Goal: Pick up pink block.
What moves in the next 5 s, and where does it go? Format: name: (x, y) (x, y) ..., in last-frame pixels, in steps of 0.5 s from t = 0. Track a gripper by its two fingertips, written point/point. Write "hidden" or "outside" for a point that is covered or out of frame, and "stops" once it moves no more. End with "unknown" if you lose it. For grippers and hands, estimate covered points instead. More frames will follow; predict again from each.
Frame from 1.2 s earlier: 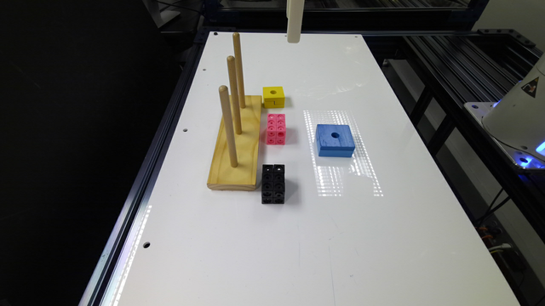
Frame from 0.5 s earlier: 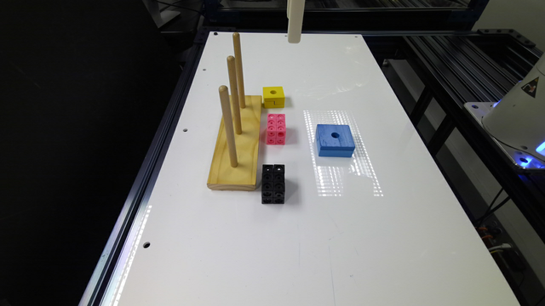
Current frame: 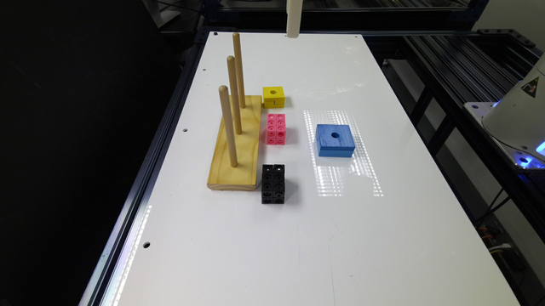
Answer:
white robot gripper: (292, 37)/(290, 13) (293, 36)/(290, 12) (300, 40)/(295, 16) (308, 48)/(303, 24) (317, 57)/(310, 32) (310, 63)/(305, 38) (298, 81)/(295, 55) (292, 106)/(290, 79) (289, 117)/(287, 90) (288, 120)/(286, 92) (284, 126)/(283, 98)

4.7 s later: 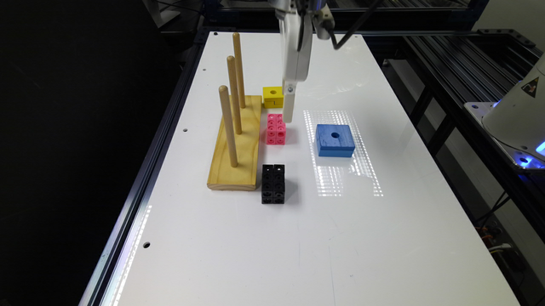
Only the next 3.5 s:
pink block: (276, 129) (276, 129) (276, 129) (276, 129) (276, 131) (276, 127) (276, 111) (278, 103)
white robot gripper: (287, 121)/(285, 94) (282, 130)/(281, 101) (278, 139)/(277, 109) (276, 152)/(276, 120) (275, 149)/(276, 122) (275, 144)/(276, 117) (275, 129)/(275, 103) (276, 122)/(277, 96)

